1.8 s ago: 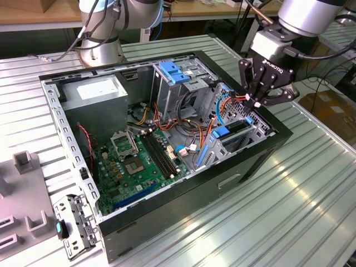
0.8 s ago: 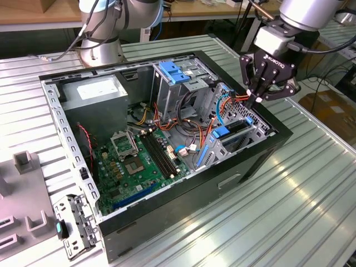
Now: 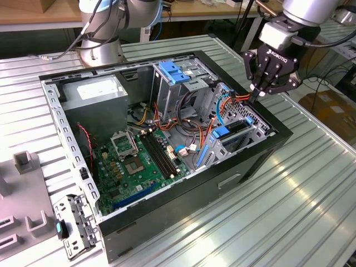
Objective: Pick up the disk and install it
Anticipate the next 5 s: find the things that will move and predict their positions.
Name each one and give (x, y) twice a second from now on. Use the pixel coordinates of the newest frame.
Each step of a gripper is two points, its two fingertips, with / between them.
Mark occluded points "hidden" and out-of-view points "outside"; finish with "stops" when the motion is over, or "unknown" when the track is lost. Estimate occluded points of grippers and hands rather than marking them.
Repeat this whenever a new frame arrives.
gripper: (253, 99)/(254, 99) (254, 97)/(254, 97) (255, 96)/(255, 96) (253, 92)/(253, 92) (253, 92)/(253, 92) (254, 92)/(254, 92) (254, 93)/(255, 93) (253, 93)/(256, 94) (252, 93)/(258, 95) (250, 94)/(256, 96) (251, 95)/(255, 95)

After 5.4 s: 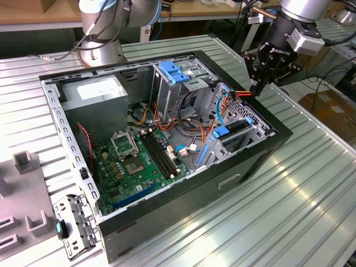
black power connector with red and orange wires: (254, 93) (253, 93) (252, 94) (250, 95) (248, 95) (246, 95) (244, 96) stops
gripper: (253, 91)/(256, 92) (253, 91)/(256, 92) (253, 92)/(255, 92) (250, 92)/(253, 93) (248, 93)/(251, 94) (246, 94)/(249, 95) (244, 95)/(247, 95) stops

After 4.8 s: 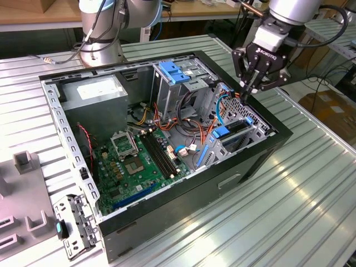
black power connector with red and orange wires: (242, 96) (242, 96) (241, 96) (241, 97) (241, 97) (240, 99) (240, 100) (239, 101) (240, 106) (239, 108) (238, 110)
gripper: (243, 95)/(246, 97) (243, 95)/(246, 97) (243, 95)/(245, 97) (243, 96)/(245, 97) (242, 96)/(244, 98) (242, 96)/(244, 98) (241, 97)/(244, 98) (242, 102)/(244, 104) (244, 106)/(246, 108) (242, 108)/(244, 110) (241, 110)/(243, 112)

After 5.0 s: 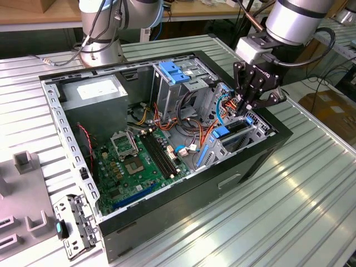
black power connector with red and orange wires: (238, 110) (238, 112) (237, 113) (237, 114) (236, 115) stops
gripper: (241, 110)/(243, 112) (241, 112)/(243, 114) (241, 114)/(243, 116) (240, 115)/(242, 117) (240, 115)/(242, 117) (240, 116)/(242, 118) stops

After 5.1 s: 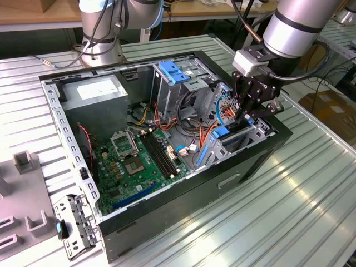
gripper: (239, 117)/(242, 121) (240, 113)/(244, 118) (242, 115)/(243, 116) (242, 115)/(243, 115) (243, 115)/(243, 115) (242, 115)/(242, 115) (239, 117)/(239, 117) (239, 117)/(239, 117) (242, 111)/(242, 111) (244, 108)/(244, 108) (244, 107)/(244, 107)

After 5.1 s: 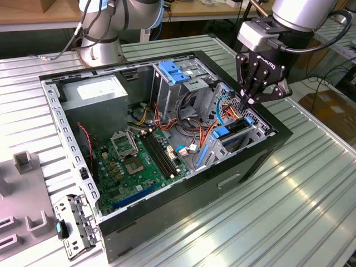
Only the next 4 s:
gripper: (244, 107)/(244, 107) (244, 107)/(244, 107) (244, 107)/(244, 107) (244, 107)/(244, 107) (243, 105)/(243, 105) (241, 100)/(241, 100) (234, 92)/(234, 93) (230, 87)/(230, 88) (232, 90)/(233, 91)

